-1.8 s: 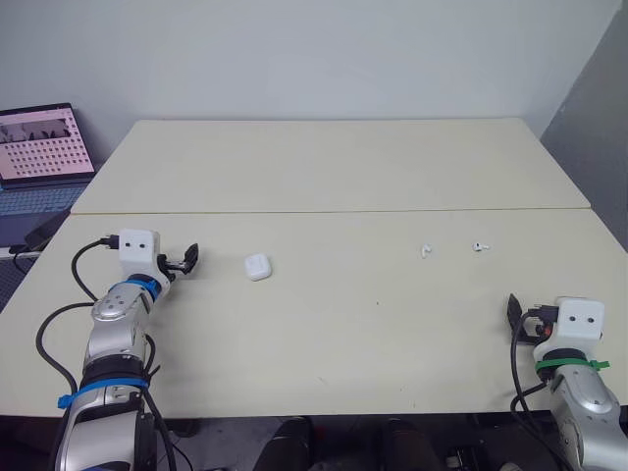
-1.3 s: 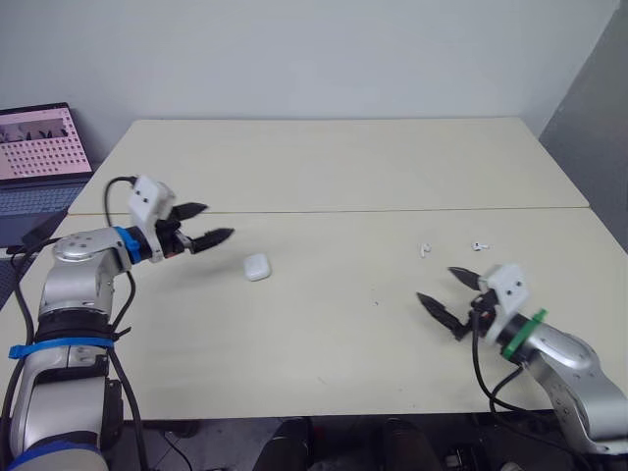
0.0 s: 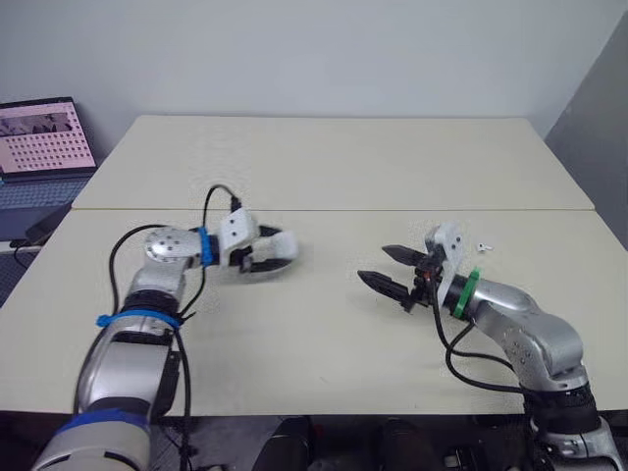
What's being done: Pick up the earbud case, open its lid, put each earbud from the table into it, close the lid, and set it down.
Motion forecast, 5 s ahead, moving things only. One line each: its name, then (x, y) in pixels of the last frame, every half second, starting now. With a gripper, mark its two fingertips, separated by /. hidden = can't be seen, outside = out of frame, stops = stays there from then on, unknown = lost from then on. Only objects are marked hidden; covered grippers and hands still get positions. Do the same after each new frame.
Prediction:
white earbud case: (284, 245) (301, 239) (319, 233) (338, 229) (363, 234) (350, 243) (340, 247) (338, 239) (337, 234) (342, 236) (345, 222)
left gripper: (292, 261)/(283, 231) (306, 257)/(302, 223) (320, 253)/(322, 216) (332, 250)/(337, 209) (333, 252)/(333, 203) (337, 253)/(339, 223) (338, 255)/(342, 237) (338, 247)/(336, 230) (337, 242)/(329, 225) (342, 246)/(334, 230) (348, 234)/(337, 220)
right gripper: (357, 272)/(382, 247) (343, 260)/(363, 240) (328, 247)/(345, 233) (323, 239)/(336, 228) (351, 244)/(365, 232) (343, 254)/(355, 239) (335, 257)/(347, 242) (341, 254)/(359, 229) (349, 246)/(377, 212) (350, 237)/(380, 207) (374, 222)/(405, 200)

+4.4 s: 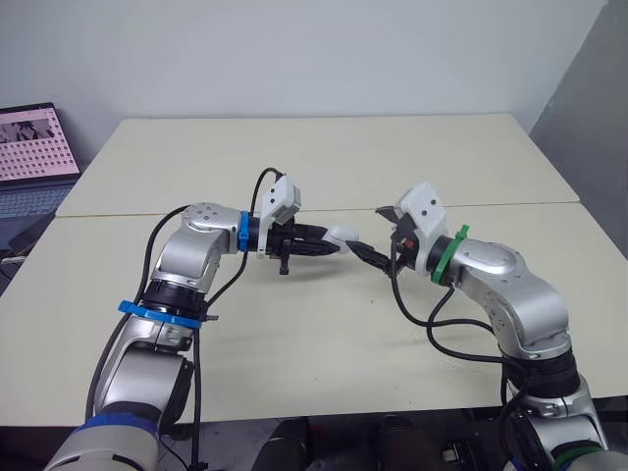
white earbud case: (341, 239) (346, 225) (340, 210) (333, 195) (329, 196) (329, 205) (329, 208) (329, 209) (332, 210) (331, 210) (339, 200)
white earbud: hidden hidden hidden hidden hidden (486, 299) (521, 322) (530, 328) (534, 331) (535, 334) (400, 175)
white earbud: hidden hidden hidden (472, 241) (474, 242) (477, 242) (480, 244) stops
left gripper: (341, 248)/(333, 232) (348, 237)/(339, 223) (344, 222)/(333, 210) (340, 206)/(327, 197) (337, 206)/(323, 198) (336, 214)/(322, 207) (336, 218)/(322, 210) (337, 219)/(323, 211) (339, 220)/(325, 212) (338, 221)/(325, 213) (347, 210)/(333, 202)
right gripper: (345, 241)/(375, 210) (371, 220)/(402, 196) (388, 230)/(415, 215) (406, 240)/(427, 235) (432, 265)/(443, 260) (478, 306)/(479, 294) (515, 331)/(512, 311) (518, 335)/(522, 311) (521, 343)/(527, 321) (529, 339)/(530, 329) (391, 179)/(401, 169)

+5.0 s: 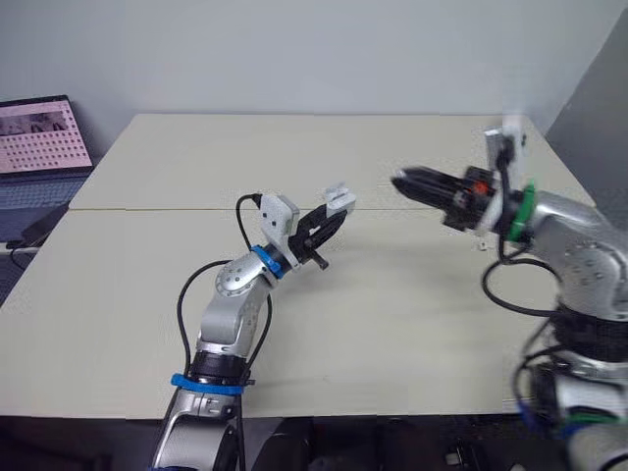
white earbud case: (339, 200) (353, 183) (356, 181) (355, 180) (357, 180) (358, 179) (343, 195) (341, 193) stops
white earbud: (400, 175) (364, 162) (364, 163) (360, 169) hidden (355, 182) (339, 197) (336, 196) stops
white earbud: (485, 246) hidden hidden hidden (476, 242) hidden hidden (474, 241) stops
left gripper: (347, 210)/(333, 202) (365, 191)/(350, 184) (369, 189)/(353, 183) (367, 190)/(352, 183) (368, 190)/(353, 184) (367, 190)/(351, 183) (351, 205)/(337, 197) (348, 205)/(334, 196) stops
right gripper: (391, 179)/(401, 169) (355, 160)/(369, 158) (356, 160)/(370, 158) (349, 169)/(362, 165) (346, 176)/(361, 172) (371, 148)/(391, 146) (462, 229)/(479, 221) (469, 249)/(480, 236) (465, 250)/(477, 237) (466, 245)/(479, 234) (464, 249)/(476, 238)

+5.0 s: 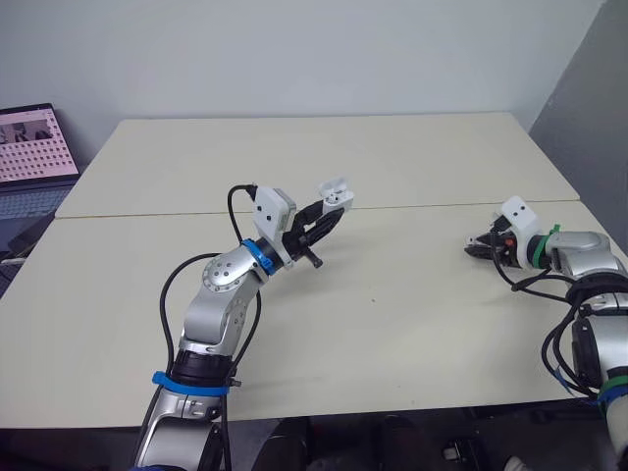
white earbud case: (337, 195) (336, 195) (336, 197) (336, 198) (335, 202) (334, 206) (333, 212) stops
white earbud: (332, 198) (332, 198) (332, 200) (332, 201) (331, 205) (330, 209) (329, 215) stops
white earbud: (473, 240) (471, 241) (470, 241) (469, 241) (489, 269) (513, 305) (533, 333) (534, 333) (532, 331) stops
left gripper: (344, 207)/(330, 199) (344, 207)/(330, 198) (344, 208)/(329, 199) (344, 209)/(329, 200) (343, 213)/(328, 204) (341, 218)/(327, 210) (341, 224)/(327, 215) stops
right gripper: (464, 249)/(476, 238) (462, 249)/(473, 237) (463, 247)/(471, 238) (463, 246)/(468, 238) (482, 276)/(487, 264) (505, 315)/(512, 297) (524, 347)/(530, 322) (529, 345)/(529, 318) (528, 342)/(527, 315) (527, 341)/(526, 313) (524, 336)/(523, 317)

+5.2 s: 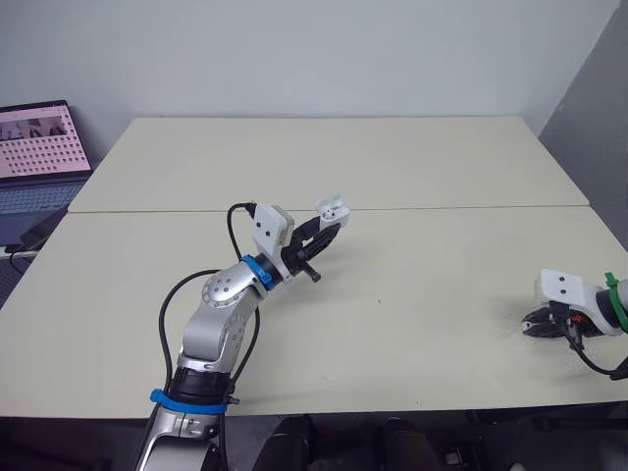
white earbud case: (333, 212) (351, 213) (367, 211) (369, 209) (370, 207) (369, 206) (361, 224) (360, 235) (362, 241) (364, 247) (363, 250)
white earbud: (329, 215) (346, 215) (361, 211) (363, 209) (363, 207) (362, 207) (356, 226) hidden hidden hidden hidden
white earbud: (530, 326) (417, 234) (381, 184) (381, 191) (379, 197) (378, 203) (371, 224) hidden hidden hidden hidden
left gripper: (341, 223)/(327, 215) (358, 224)/(344, 216) (373, 222)/(358, 211) (376, 220)/(360, 209) (377, 218)/(360, 207) (374, 219)/(359, 207) (366, 239)/(352, 226) (364, 249)/(351, 236) (366, 252)/(353, 239) (368, 256)/(355, 242) (367, 258)/(354, 246)
right gripper: (523, 333)/(522, 320) (410, 239)/(418, 229) (371, 184)/(381, 176) (372, 192)/(383, 183) (372, 201)/(385, 189) (369, 209)/(387, 194) (392, 220)/(401, 212) (393, 222)/(399, 217) (380, 217)/(387, 212) (368, 213)/(375, 207) (381, 238)/(386, 230)

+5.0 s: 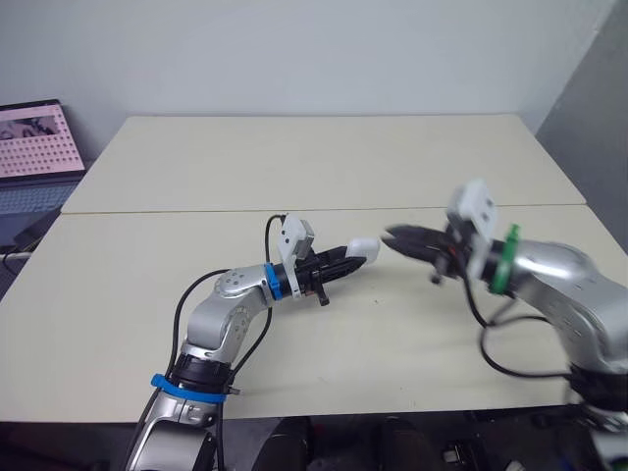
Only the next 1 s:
white earbud case: (363, 250) (342, 277) (333, 282)
left gripper: (367, 258)/(354, 246) (353, 281)/(346, 276) (289, 277)/(281, 273)
right gripper: (381, 238)/(386, 230) (405, 315)/(419, 270) (415, 294)/(431, 251)

